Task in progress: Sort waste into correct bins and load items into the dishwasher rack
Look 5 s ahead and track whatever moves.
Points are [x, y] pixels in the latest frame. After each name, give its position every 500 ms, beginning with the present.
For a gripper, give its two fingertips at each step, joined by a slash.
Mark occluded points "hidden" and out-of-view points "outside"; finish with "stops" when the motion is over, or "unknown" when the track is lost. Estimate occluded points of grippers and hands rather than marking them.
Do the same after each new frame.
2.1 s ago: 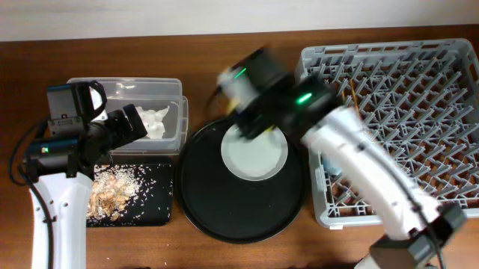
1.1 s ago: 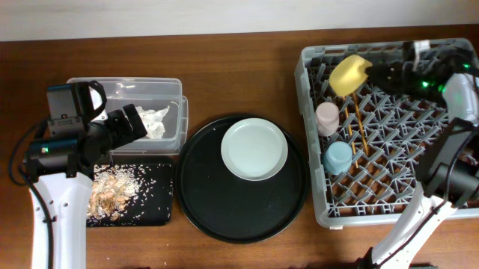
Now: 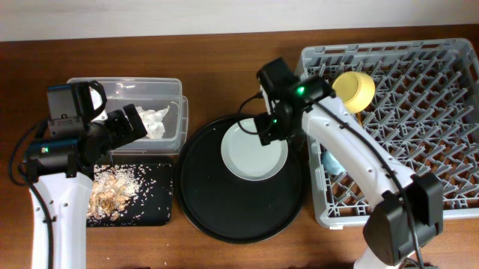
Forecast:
pale grey plate: [254, 149] [254, 149] [254, 149] [247, 159] [239, 169] [239, 169] [239, 169] [311, 84] [412, 102] [395, 103] [391, 104]
robot's right gripper: [262, 137]/[284, 130] [227, 191]/[235, 185] [231, 167]/[231, 167] [226, 183]/[227, 181] [258, 149]/[279, 143] [263, 165]/[272, 161] [266, 159]/[271, 157] [354, 71]/[354, 71] [454, 88]/[454, 88] [411, 86]/[426, 81] [356, 52]/[397, 45]

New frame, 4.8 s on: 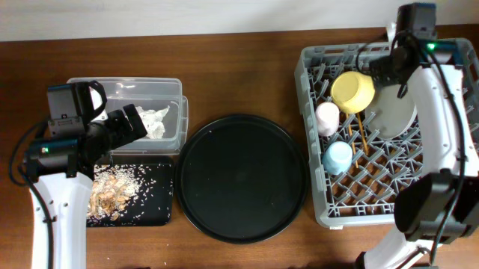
robot's left gripper: [101, 135]/[140, 119] [101, 136]/[140, 119] [101, 136]/[140, 119] [101, 136]/[140, 119] [101, 136]/[140, 119] [101, 136]/[140, 119] [101, 136]/[140, 119] [101, 172]/[141, 157] [125, 170]/[161, 167] [126, 172]/[164, 169] [126, 172]/[164, 169]
robot's right gripper: [383, 77]/[425, 66] [347, 50]/[385, 45] [364, 42]/[411, 33] [433, 223]/outside [361, 161]/[420, 149] [327, 168]/[366, 157] stops

